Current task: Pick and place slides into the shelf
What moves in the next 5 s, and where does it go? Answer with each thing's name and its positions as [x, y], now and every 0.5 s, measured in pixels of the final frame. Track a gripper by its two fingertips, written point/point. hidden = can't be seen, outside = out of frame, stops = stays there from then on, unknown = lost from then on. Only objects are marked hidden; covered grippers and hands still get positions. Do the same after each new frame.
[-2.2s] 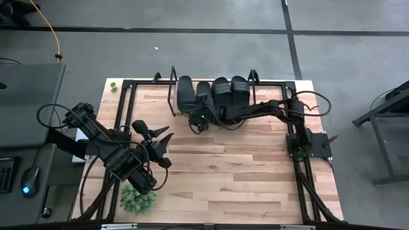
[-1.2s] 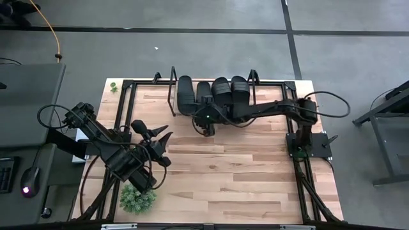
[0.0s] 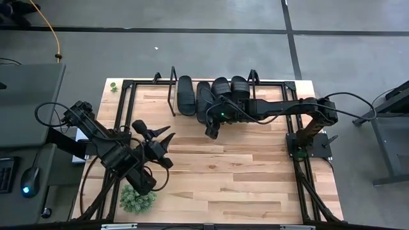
robot's left gripper: [171, 126]/[174, 131] [176, 132]/[179, 137] [194, 136]/[196, 141] [205, 130]/[206, 136] [198, 111]/[199, 117] [196, 99]/[197, 105] [184, 98]/[185, 104] [172, 103]/[173, 109] [168, 112]/[169, 117] [163, 116]/[163, 121] [162, 119]/[162, 123]
robot's right gripper: [202, 123]/[205, 114] [202, 132]/[204, 123] [213, 139]/[213, 128] [221, 143]/[220, 132] [235, 125]/[234, 113] [261, 118]/[259, 106] [276, 117]/[274, 105] [281, 119]/[279, 108] [275, 125]/[273, 114] [271, 128]/[269, 117] [267, 132]/[264, 122]

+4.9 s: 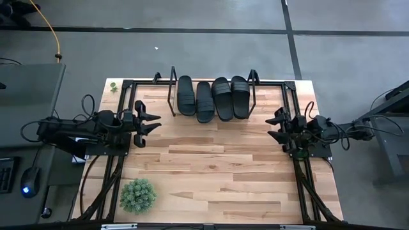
robot's left gripper: [161, 118]/[161, 123] [164, 122]/[164, 126] [164, 123]/[164, 128] [165, 125]/[165, 130] [166, 126]/[166, 130] [166, 127]/[166, 131] [166, 129]/[166, 133] [166, 136]/[166, 140] stops
robot's right gripper: [267, 131]/[265, 121] [264, 134]/[261, 125] [262, 133]/[260, 124] [260, 134]/[258, 125] [255, 142]/[254, 133] stops

